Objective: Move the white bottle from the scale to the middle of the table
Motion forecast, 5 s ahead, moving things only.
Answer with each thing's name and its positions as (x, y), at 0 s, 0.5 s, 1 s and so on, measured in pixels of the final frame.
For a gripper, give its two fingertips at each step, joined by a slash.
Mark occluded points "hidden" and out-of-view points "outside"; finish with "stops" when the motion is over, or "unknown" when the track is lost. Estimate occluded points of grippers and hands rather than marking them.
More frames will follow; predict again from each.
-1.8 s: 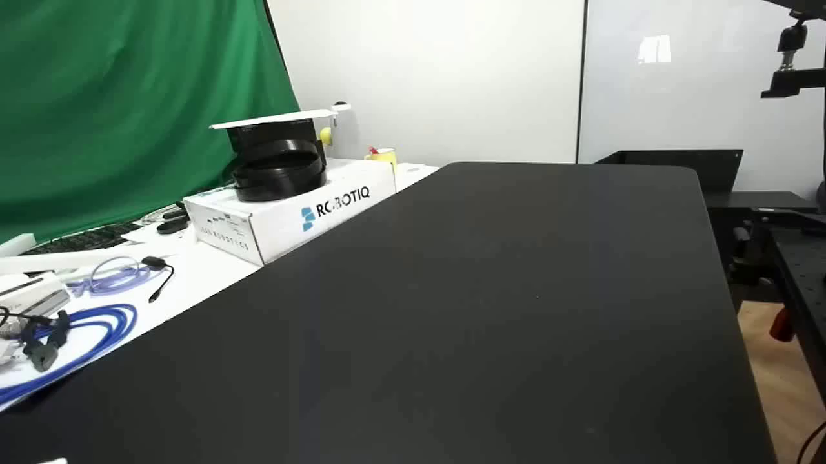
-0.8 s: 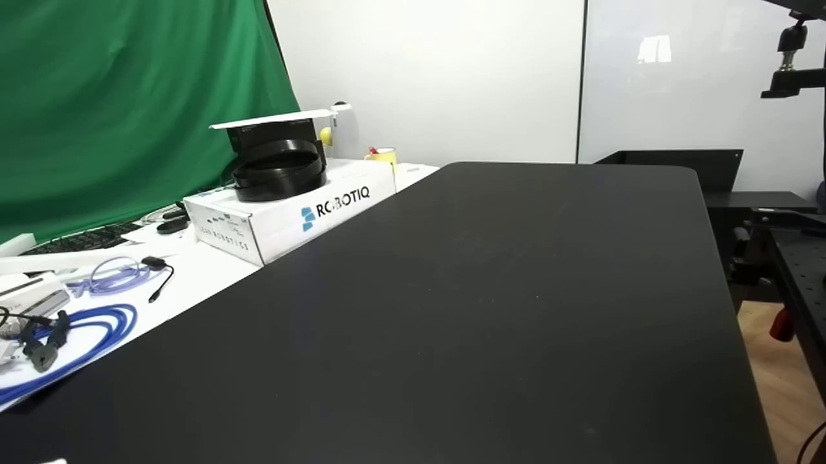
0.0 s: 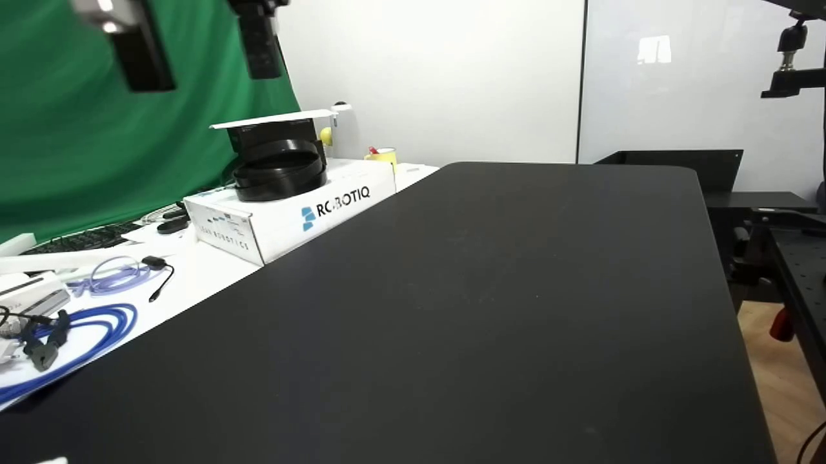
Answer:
black two-finger gripper: (154, 88)/(266, 75) (58, 166)/(173, 125) (10, 223)/(129, 161) (22, 269)/(128, 198) (10, 352)/(70, 275) (0, 422)/(22, 341) (0, 439)/(16, 364) (0, 456)/(10, 386) (0, 463)/(8, 397) (0, 463)/(27, 403) (2, 463)/(51, 419)

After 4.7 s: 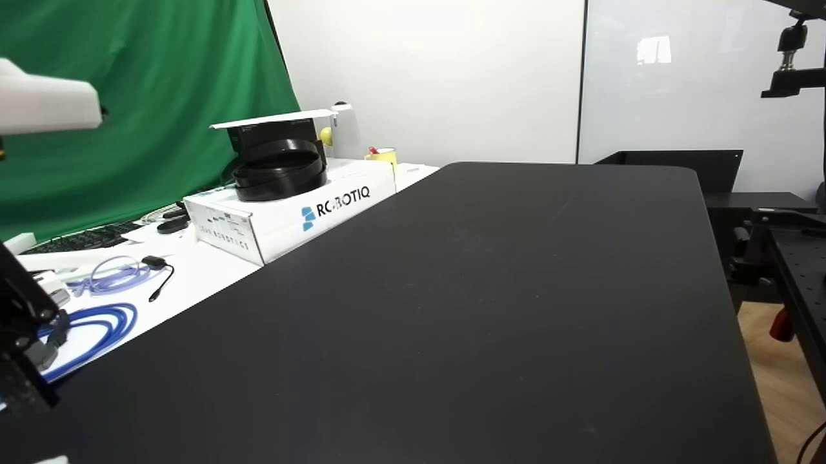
white supplement bottle: (80, 463) (80, 463) (80, 463) (83, 455) (90, 426) (140, 385) (275, 318) (409, 251) (475, 293) (536, 344) (569, 377)
black two-finger gripper: (0, 463)/(41, 407) (4, 463)/(59, 429) (8, 463)/(76, 450) (13, 454)/(90, 443) (21, 424)/(97, 381) (78, 379)/(145, 319) (231, 305)/(275, 257) (383, 232)/(405, 196) (458, 275)/(476, 241) (527, 327)/(542, 293) (565, 360)/(580, 325)

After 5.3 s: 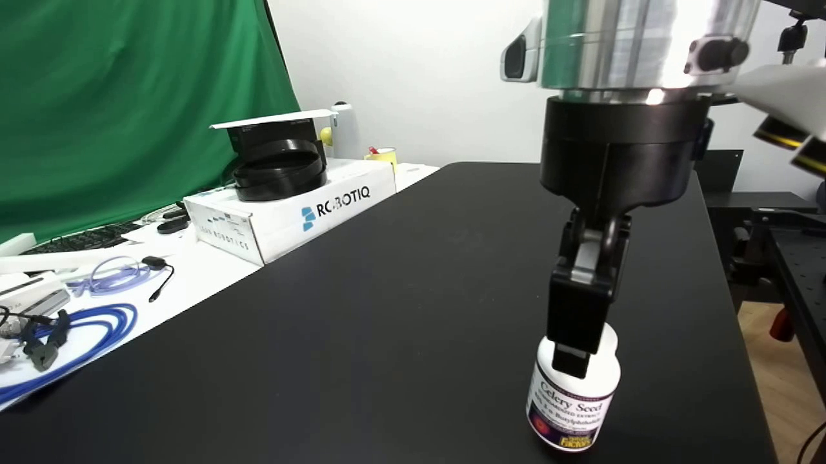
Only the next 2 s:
black two-finger gripper: (570, 370)/(586, 335) (570, 382)/(587, 344) (561, 383)/(585, 322) (557, 326)/(581, 272) (554, 293)/(580, 242)

